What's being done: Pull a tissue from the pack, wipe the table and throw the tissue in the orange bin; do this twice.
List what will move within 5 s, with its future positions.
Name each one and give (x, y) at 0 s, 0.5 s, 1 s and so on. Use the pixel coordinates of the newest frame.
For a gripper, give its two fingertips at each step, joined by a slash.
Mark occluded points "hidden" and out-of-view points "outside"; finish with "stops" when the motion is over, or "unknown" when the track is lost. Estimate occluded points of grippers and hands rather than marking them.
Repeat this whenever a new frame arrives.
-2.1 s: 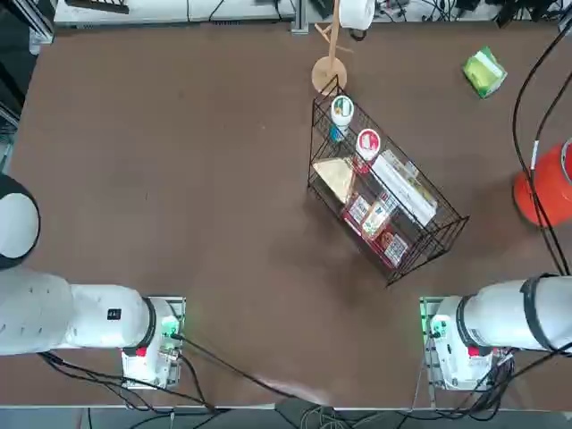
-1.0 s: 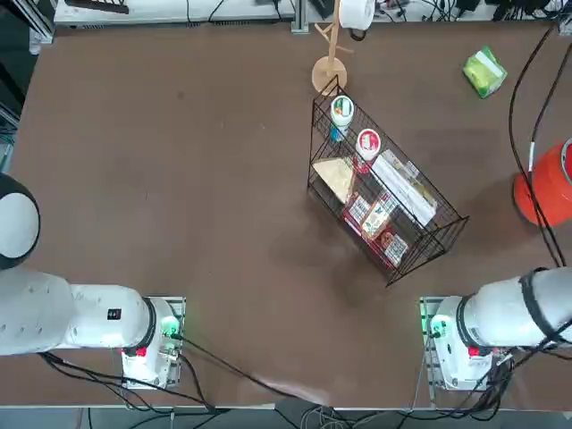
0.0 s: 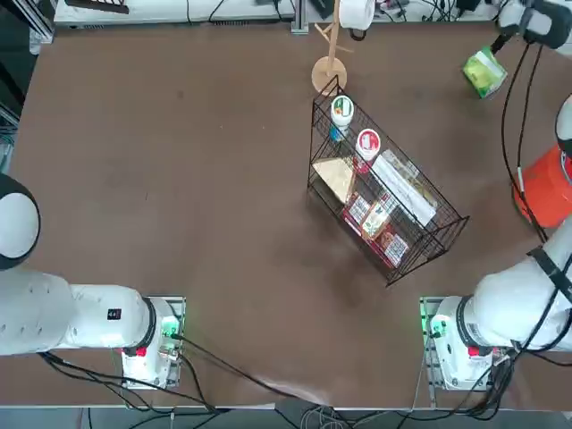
white tissue: (488, 64) (488, 64) (488, 64) (488, 64) (493, 58) (496, 52) (483, 61) (459, 88) (439, 129) (422, 157) (414, 169)
right gripper: (491, 51)/(495, 52) (487, 60)/(494, 65) (485, 61)/(492, 67) (487, 63)/(491, 65) (492, 55)/(496, 57) (495, 48)/(498, 50) (481, 54)/(484, 56) (455, 78)/(459, 79) (438, 115)/(441, 116) (420, 143)/(423, 145) (411, 157)/(415, 159)

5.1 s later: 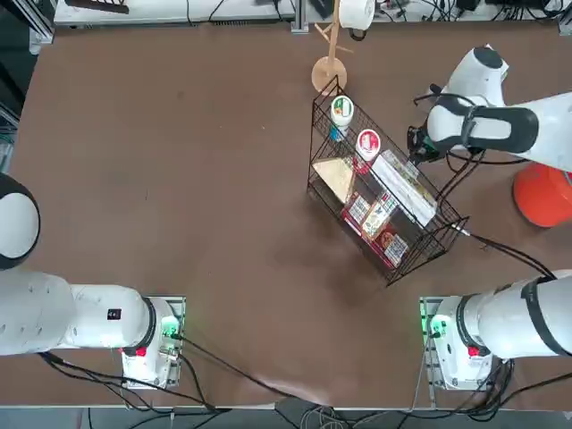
right gripper: (409, 161)/(413, 163) (406, 166)/(409, 167) (400, 164)/(404, 165) (393, 156)/(396, 158) (389, 156)/(393, 157) (396, 164)/(399, 166) (407, 175)/(410, 177) (408, 183)/(411, 185) (410, 186)/(414, 188) (409, 187)/(413, 189) (401, 181)/(404, 183)

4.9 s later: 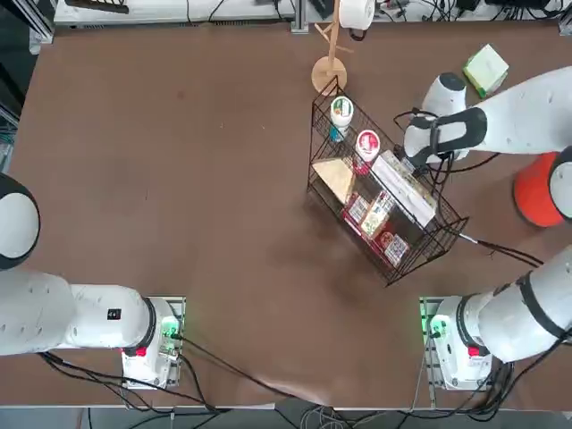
white tissue: hidden hidden hidden (407, 170) (423, 164) (456, 152) (499, 146) (558, 155) (570, 152) stops
right gripper: (401, 181)/(405, 183) (399, 181)/(403, 182) (405, 171)/(408, 173) (410, 162)/(414, 164) (431, 148)/(435, 150) (468, 131)/(472, 131) (517, 122)/(520, 123) outside outside outside outside

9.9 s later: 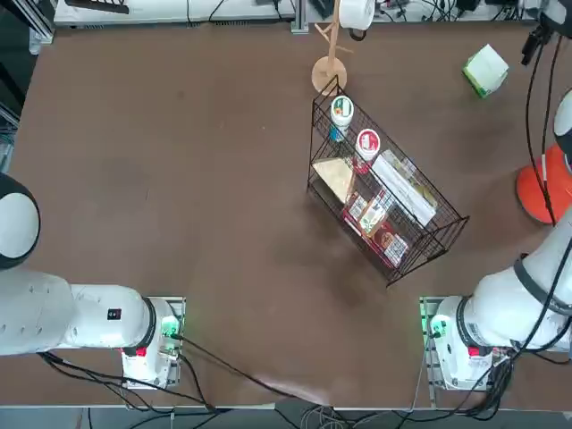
white tissue: (488, 66) (488, 66) (488, 66) (488, 66) (488, 66) (488, 66) (490, 63) (500, 52) (504, 50) (482, 85) (455, 122)
right gripper: (522, 63)/(526, 64) (496, 54)/(501, 56) (485, 51)/(489, 53) (481, 51)/(485, 54) (483, 54)/(486, 57) (482, 55)/(485, 57) (485, 53)/(488, 55) (496, 40)/(499, 42) (495, 39)/(498, 41) (472, 72)/(475, 73) (447, 109)/(451, 110)

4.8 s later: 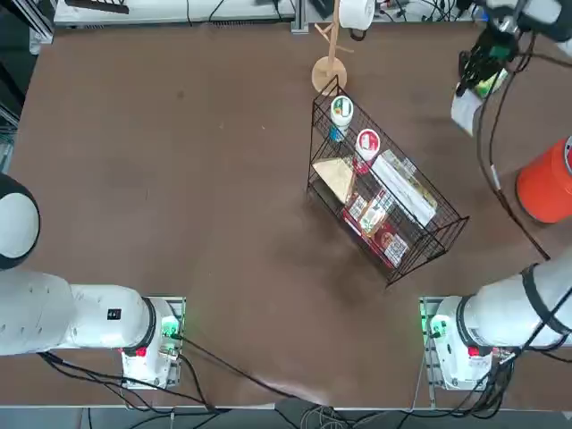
white tissue: (467, 109) (444, 135) (422, 162) (411, 175) (418, 189) (418, 191) (418, 191) hidden hidden (416, 173) (431, 158)
right gripper: (457, 94)/(460, 96) (438, 123)/(442, 125) (420, 152)/(423, 154) (410, 172)/(414, 174) (414, 178)/(418, 180) (415, 179)/(419, 181) (408, 175)/(411, 177) (395, 166)/(399, 168) (395, 164)/(399, 165) (410, 162)/(414, 164) (437, 142)/(440, 143)

